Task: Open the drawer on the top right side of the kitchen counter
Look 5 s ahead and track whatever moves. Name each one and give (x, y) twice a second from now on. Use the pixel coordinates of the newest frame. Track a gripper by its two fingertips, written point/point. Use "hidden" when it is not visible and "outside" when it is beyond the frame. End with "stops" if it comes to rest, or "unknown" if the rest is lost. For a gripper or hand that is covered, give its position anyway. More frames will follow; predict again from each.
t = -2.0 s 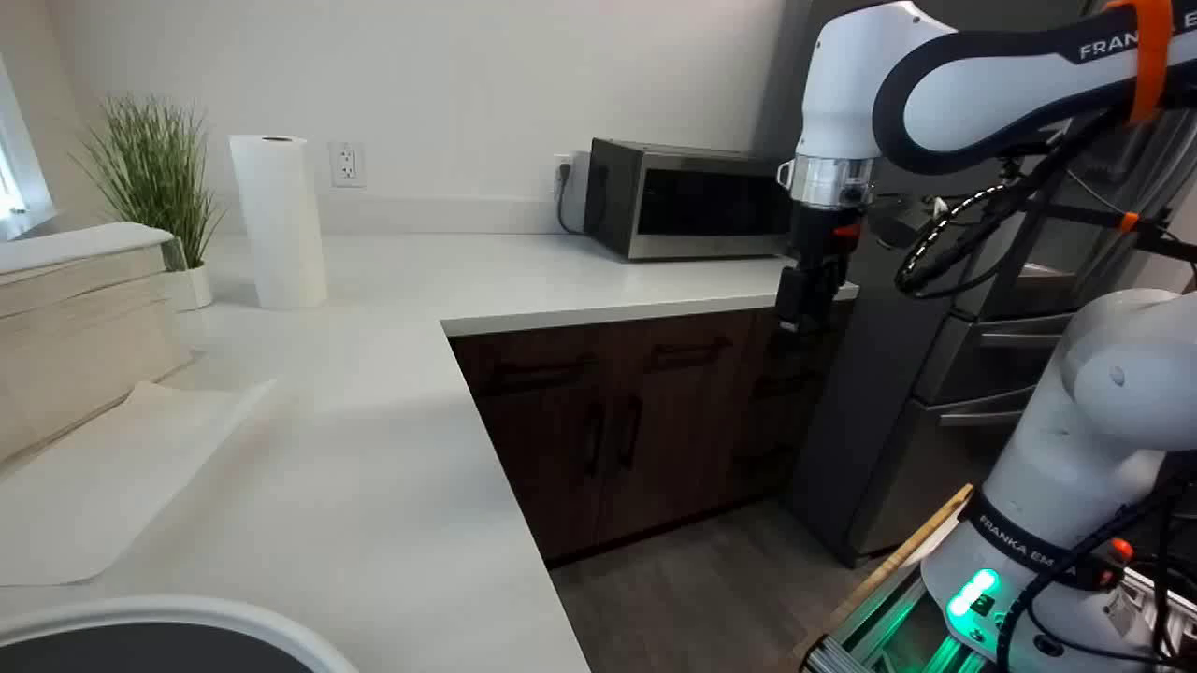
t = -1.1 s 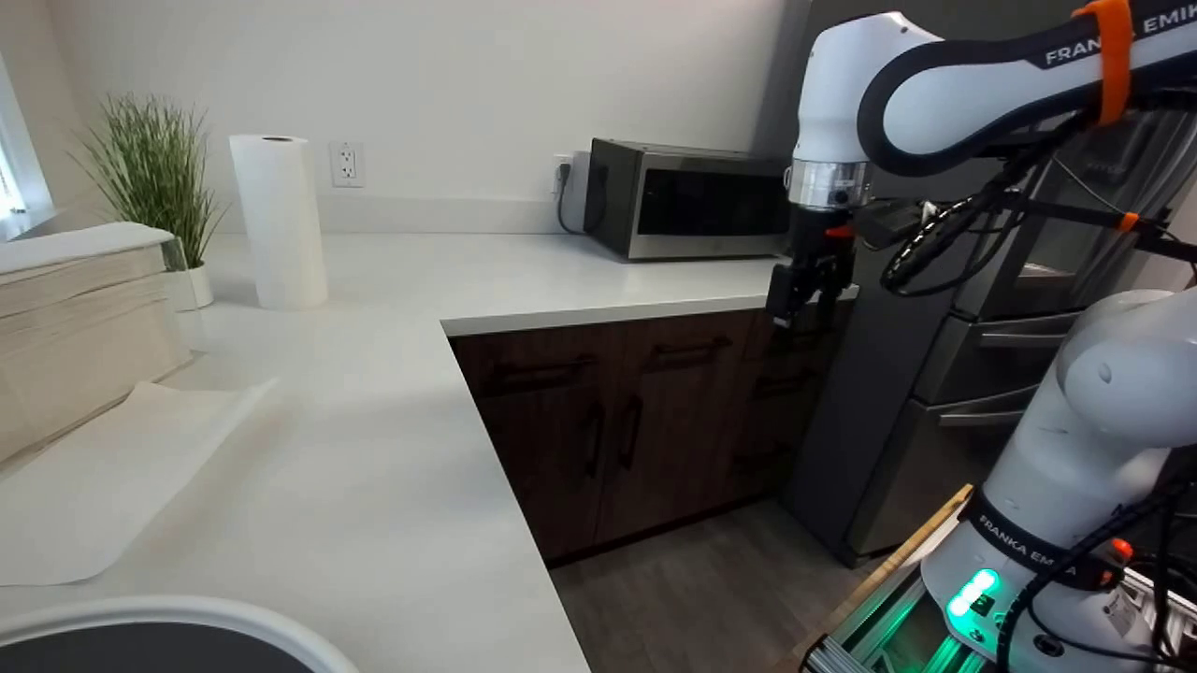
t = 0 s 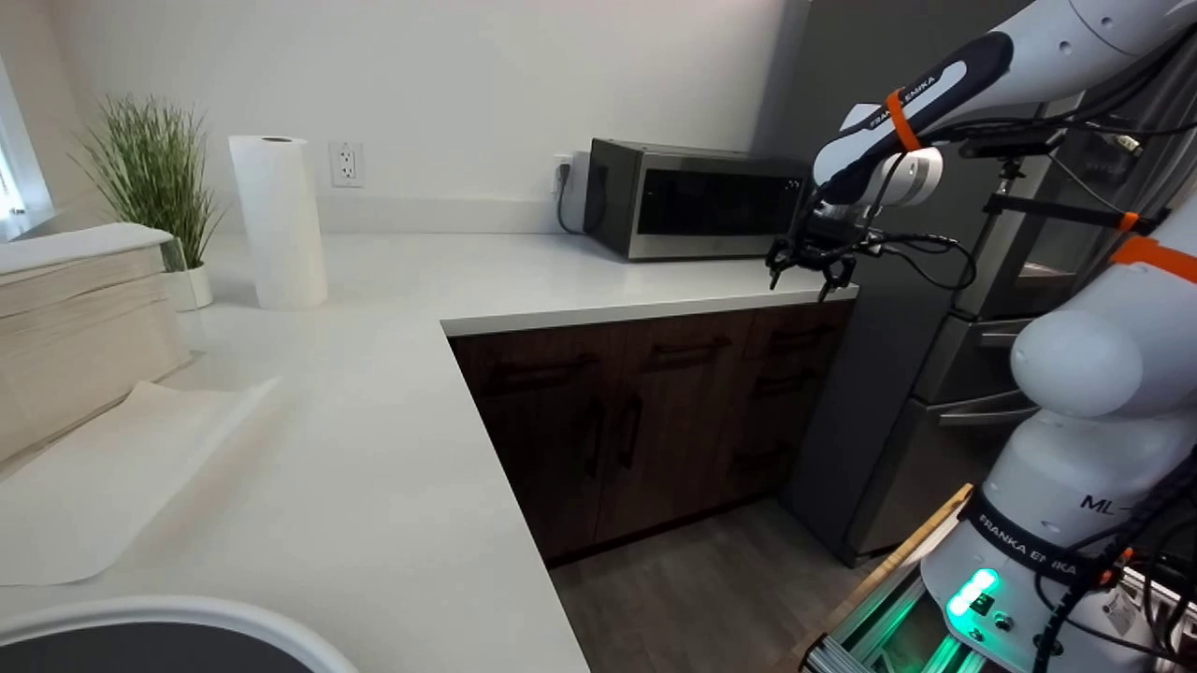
gripper: (819, 300)/(775, 288) (825, 304)/(783, 291) (822, 309)/(785, 293) (810, 318)/(782, 300) (823, 325)/(797, 307) (826, 325)/(800, 306) (845, 332)/(819, 312) (837, 332)/(812, 312) (826, 339)/(803, 318) (818, 350)/(797, 327) (814, 360)/(794, 338)

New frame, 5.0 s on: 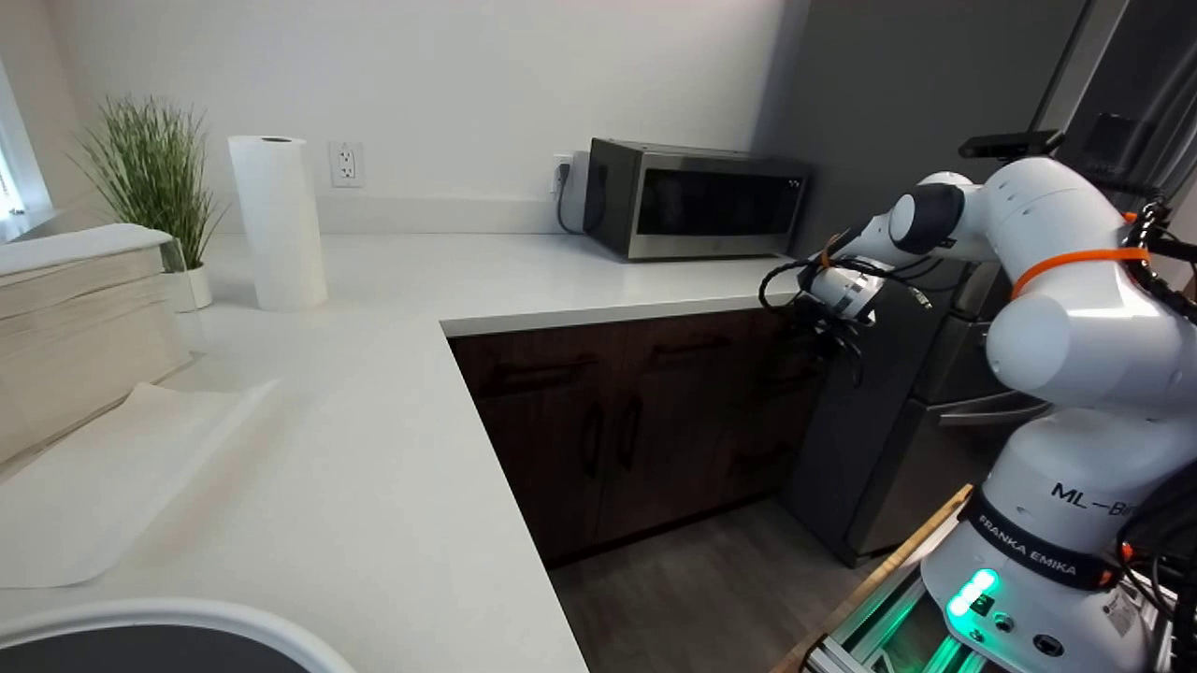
gripper: (814, 360)/(794, 338) (824, 360)/(802, 339) (836, 364)/(814, 342) (848, 367)/(825, 345) (871, 340)/(846, 317) (877, 300)/(845, 281) (875, 298)/(842, 279) (859, 292)/(827, 275) (817, 284)/(793, 275) (801, 304)/(796, 303) (803, 315)/(803, 315)

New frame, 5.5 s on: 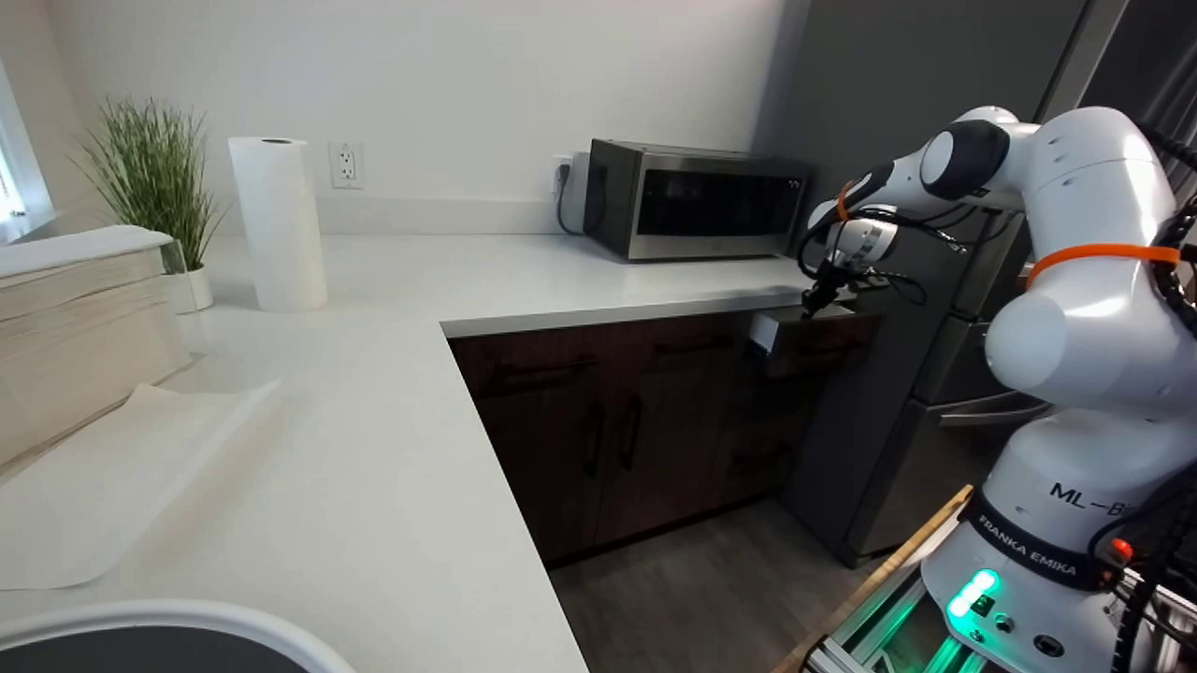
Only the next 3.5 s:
dark wooden drawer with white interior: (816, 340) (824, 344) (834, 350) (846, 356) stops
gripper: (807, 319)/(807, 319) (823, 327)/(823, 328) (844, 338)/(844, 338) (866, 348)/(866, 348) (858, 334)/(853, 333) (797, 299)/(772, 297) (779, 280)/(742, 279) (797, 265)/(759, 265)

